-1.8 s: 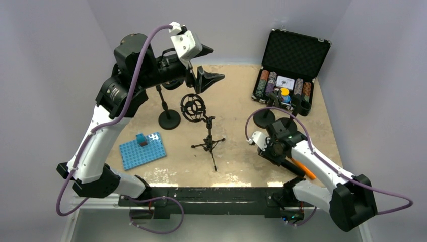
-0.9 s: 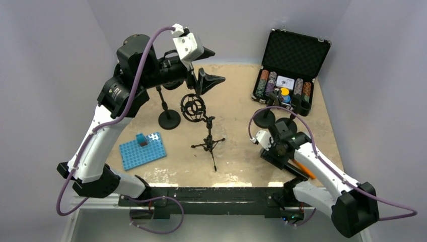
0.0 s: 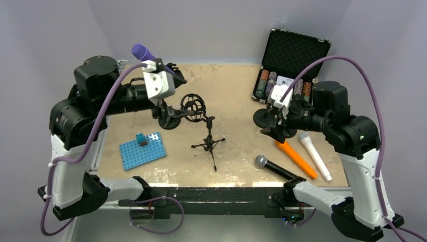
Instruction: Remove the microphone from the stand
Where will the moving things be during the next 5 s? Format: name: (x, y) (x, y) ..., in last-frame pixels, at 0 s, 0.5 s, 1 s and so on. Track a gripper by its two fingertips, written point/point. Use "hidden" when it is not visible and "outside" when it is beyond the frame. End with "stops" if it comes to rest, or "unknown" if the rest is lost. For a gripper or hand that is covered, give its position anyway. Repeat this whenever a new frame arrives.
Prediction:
black tripod stand with ring shock mount: (205, 128) (205, 128) (205, 128) (205, 128) (213, 124) (223, 122) (227, 122) stops
robot's left gripper: (187, 82)/(194, 110) (183, 95)/(195, 114) (173, 99)/(185, 119) (163, 112)/(175, 132) (160, 121)/(171, 140) (193, 125)/(200, 146) (212, 122)/(218, 140) (218, 123)/(224, 136) (221, 127)/(225, 136) (224, 129)/(226, 135) (224, 131)/(226, 134)
robot's right gripper: (261, 129)/(267, 112) (230, 112)/(231, 96) (214, 123)/(211, 106) (203, 123)/(203, 109) (207, 124)/(209, 117) (221, 121)/(225, 115) (223, 119)/(228, 114) stops

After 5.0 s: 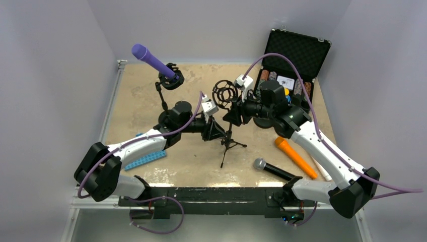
black tripod stand with ring shock mount: (228, 120) (229, 122) (231, 125) (232, 125) (232, 121) (233, 117) (236, 117) (237, 118) (237, 118) stops
robot's left gripper: (224, 131)/(226, 134) (225, 133)/(226, 136) (228, 136)/(229, 137) (231, 133)/(234, 133) (221, 134)/(226, 138) (220, 129)/(225, 135) (229, 125)/(233, 131) (232, 129)/(234, 135) (236, 130)/(236, 131) (236, 134)/(237, 134) (239, 136)/(240, 135)
robot's right gripper: (223, 118)/(228, 113) (224, 119)/(229, 114) (228, 123)/(233, 117) (228, 120)/(233, 113) (227, 115)/(232, 108) (228, 111)/(234, 105) (233, 112)/(239, 106) (234, 113)/(240, 108) (234, 114)/(240, 108) (234, 116)/(240, 110) (236, 117)/(242, 111)

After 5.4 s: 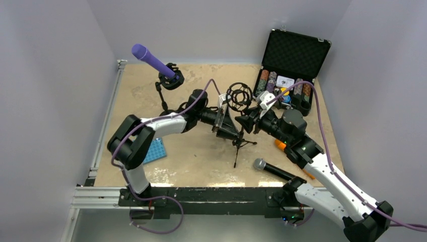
black tripod stand with ring shock mount: (240, 120) (240, 120) (239, 120) (239, 120) (239, 120) (239, 120) (240, 122) (241, 122) (242, 124) (242, 126) (242, 129)
robot's left gripper: (235, 138)/(239, 134) (220, 137)/(225, 144) (231, 125)/(231, 136) (233, 127)/(234, 137) (236, 132)/(237, 139) (238, 132)/(238, 133) (235, 137)/(236, 137) (240, 136)/(240, 136) (233, 128)/(237, 132) (223, 131)/(226, 142) (234, 128)/(234, 138)
robot's right gripper: (236, 117)/(242, 111) (236, 117)/(242, 111) (235, 117)/(241, 110) (235, 116)/(241, 110) (235, 116)/(241, 110) (236, 115)/(242, 109) (237, 120)/(243, 114) (240, 119)/(246, 113) (240, 119)/(246, 113) (238, 118)/(244, 112) (238, 126)/(244, 121)

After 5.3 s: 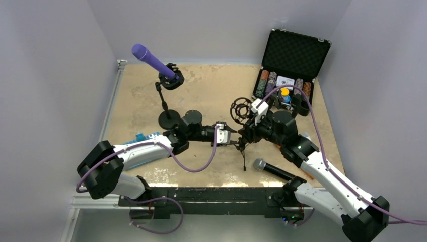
black tripod stand with ring shock mount: (242, 130) (242, 131) (241, 132) (241, 133) (241, 133) (240, 134) (240, 134) (243, 127) (244, 117) (245, 110) (246, 109)
robot's left gripper: (237, 132)/(236, 141) (233, 131)/(234, 142) (215, 119)/(219, 134) (214, 111)/(221, 128) (227, 101)/(236, 112) (230, 107)/(239, 116) (227, 107)/(237, 117) (223, 86)/(234, 101) (223, 89)/(233, 105) stops
robot's right gripper: (239, 130)/(245, 125) (239, 131)/(245, 126) (238, 136)/(248, 126) (236, 130)/(249, 115) (240, 130)/(248, 121) (241, 131)/(244, 126) (239, 132)/(244, 126) (242, 125)/(248, 120) (244, 113)/(251, 109) (243, 103)/(249, 99) (242, 106)/(249, 102)

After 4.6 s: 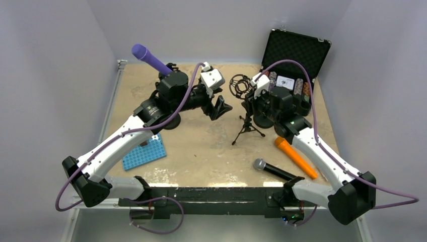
black tripod stand with ring shock mount: (246, 108) (246, 110) (249, 110) (252, 111) stops
robot's left gripper: (222, 90)/(232, 107) (222, 91)/(232, 107) (222, 92)/(231, 108) (223, 92)/(232, 109) (222, 94)/(230, 111) (221, 94)/(229, 111) (196, 50)/(210, 74) (143, 52)/(165, 71) (148, 101)/(162, 115) (156, 100)/(170, 110) (165, 95)/(176, 103)
robot's right gripper: (243, 103)/(250, 98) (243, 104)/(249, 100) (253, 95)/(260, 91) (253, 103)/(260, 99) (252, 106)/(263, 101) (254, 100)/(269, 93) (259, 82)/(277, 73) (243, 82)/(257, 69) (228, 93)/(237, 77) (218, 91)/(225, 75) (218, 93)/(226, 77)

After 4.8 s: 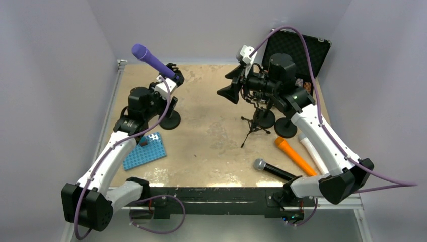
purple microphone: (153, 61) (154, 58) (152, 57) (150, 61) (150, 68) (150, 67) (148, 67) (150, 64) (157, 62) (166, 69) (178, 80)
black round-base stand with shock mount: (168, 97) (169, 95) (167, 96) (165, 98) (164, 100) (164, 100) (164, 99) (165, 98) (172, 98) (182, 105) (195, 112)
robot's left gripper: (162, 95)/(175, 104) (166, 92)/(177, 100) (166, 90)/(177, 97) (161, 96)/(175, 104) (153, 113)/(169, 120) (150, 114)/(165, 119) (154, 108)/(168, 114) (155, 110)/(169, 117) (154, 113)/(167, 120) (155, 115)/(168, 122) (168, 121)/(179, 131)
robot's right gripper: (218, 91)/(225, 76) (220, 93)/(227, 78) (207, 93)/(212, 76) (190, 89)/(194, 73) (183, 90)/(187, 74) (172, 91)/(174, 77) (172, 91)/(174, 81) (170, 92)/(171, 87) (172, 93)/(172, 90) (181, 99)/(182, 97) (194, 108)/(195, 105)

